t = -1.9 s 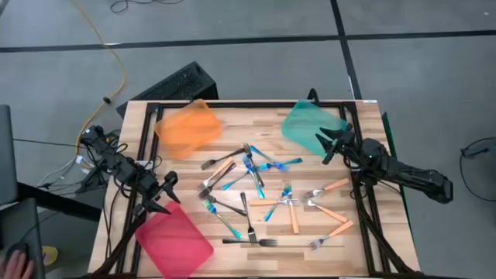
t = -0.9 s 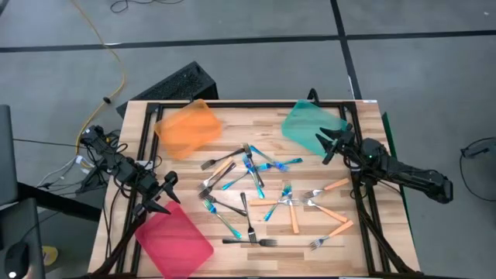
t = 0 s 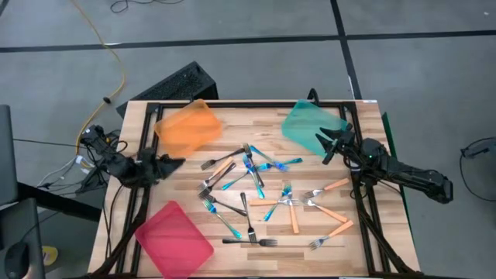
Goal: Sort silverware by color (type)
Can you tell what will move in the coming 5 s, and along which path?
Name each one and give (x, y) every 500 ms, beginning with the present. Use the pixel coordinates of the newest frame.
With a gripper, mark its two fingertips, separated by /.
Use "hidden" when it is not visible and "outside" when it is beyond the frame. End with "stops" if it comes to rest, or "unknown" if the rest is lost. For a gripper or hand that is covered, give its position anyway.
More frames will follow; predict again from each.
iridescent blue fork: (270, 158) (270, 158) (270, 158) (270, 158) (270, 158) (270, 158) (270, 158) (269, 159) (269, 159) (268, 154) (274, 143)
robot's left gripper: (184, 158)/(181, 161) (174, 141)/(169, 141) (161, 121)/(158, 123) (147, 110)/(143, 114) (154, 113)/(154, 119) (158, 117)/(158, 123) stops
robot's right gripper: (315, 134)/(319, 129) (315, 133)/(319, 129) (315, 134)/(316, 134) (333, 120)/(332, 117) (308, 128)/(314, 119) (280, 150)/(285, 140) (271, 160)/(276, 150) (271, 164)/(276, 155) (272, 162)/(274, 158) (272, 163)/(272, 162) (270, 145)/(271, 144)

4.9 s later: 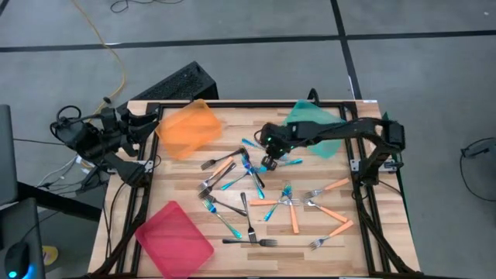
iridescent blue fork: (266, 150) (305, 115) (318, 118) (316, 125) (314, 132) stops
robot's right gripper: (267, 151)/(268, 150) (304, 119)/(306, 118) (315, 121)/(316, 120) (315, 131)/(316, 130) (315, 138)/(316, 137) (314, 139)/(316, 136) (309, 124)/(313, 119) (288, 128)/(291, 120) (304, 177)/(306, 169) (317, 200)/(320, 191) (317, 207)/(320, 198)

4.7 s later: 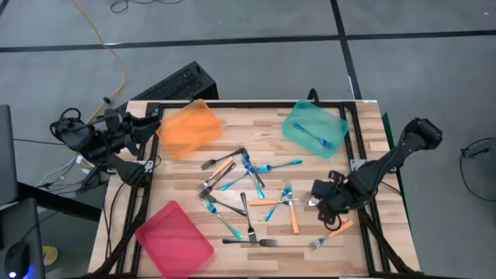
wooden-handled fork: (328, 212) (327, 210) (325, 209) (325, 209) (326, 208) (325, 212) (316, 208) (291, 190) (268, 174) (234, 184) (190, 214)
robot's left gripper: (159, 118)/(161, 123) (159, 118)/(161, 123) (159, 118)/(161, 123) (159, 117)/(160, 122) (159, 117)/(160, 122) (159, 117)/(160, 122) (160, 119)/(161, 124) (161, 121)/(162, 126) (164, 129)/(163, 135) stops
robot's right gripper: (319, 204)/(322, 195) (316, 207)/(319, 199) (316, 207)/(319, 199) (317, 207)/(319, 200) (319, 207)/(320, 203) (318, 209)/(318, 208) (308, 209)/(308, 208) (281, 187)/(282, 186) (260, 164)/(261, 163) (232, 178)/(232, 177) (180, 216)/(180, 214)

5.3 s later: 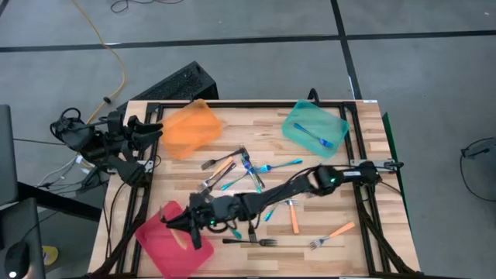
wooden-handled fork: (173, 230) (186, 239) stops
robot's left gripper: (163, 127)/(162, 133) (163, 127)/(162, 133) (163, 127)/(162, 133) (163, 127)/(162, 133) (163, 127)/(162, 133) (163, 127)/(163, 133) (163, 127)/(162, 133) (163, 127)/(162, 133) (158, 118)/(159, 123) (151, 108)/(153, 112) (151, 108)/(153, 112)
robot's right gripper: (166, 226)/(166, 224) (177, 235)/(178, 233) (183, 235)/(184, 232) (180, 234)/(181, 230) (194, 197)/(194, 192) (244, 170)/(245, 164) (260, 165)/(259, 154) (268, 147)/(267, 137) (274, 136)/(274, 127) (292, 152)/(291, 143) (301, 179)/(301, 170)

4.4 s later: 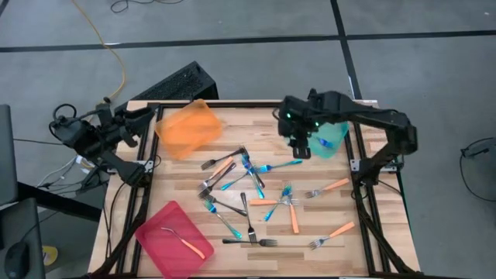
robot's right gripper: (289, 146)/(288, 137) (304, 176)/(304, 167) (277, 178)/(277, 169) (266, 215)/(266, 206) (260, 247)/(260, 237) (258, 251)/(259, 241) (256, 248)/(257, 238) (256, 248)/(257, 238) (255, 246)/(256, 237) (255, 245)/(256, 237) (258, 242)/(258, 241)

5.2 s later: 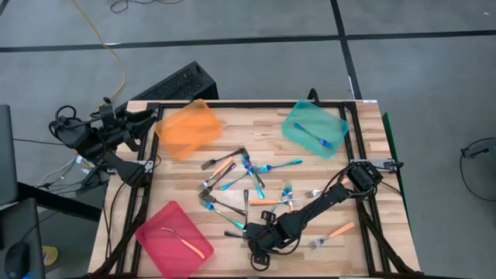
black fork: (251, 239) (242, 228) (232, 212) (216, 171) (204, 128) (204, 106) (198, 99) (193, 111) (192, 125) stops
robot's right gripper: (258, 242)/(258, 242) (247, 239)/(248, 239) (238, 213)/(238, 212) (215, 171)/(216, 171) (206, 128)/(207, 128) (204, 106)/(204, 105) (194, 101)/(195, 100) (193, 116)/(194, 115) (192, 125)/(192, 125) (193, 130)/(193, 130) (197, 131)/(197, 130)

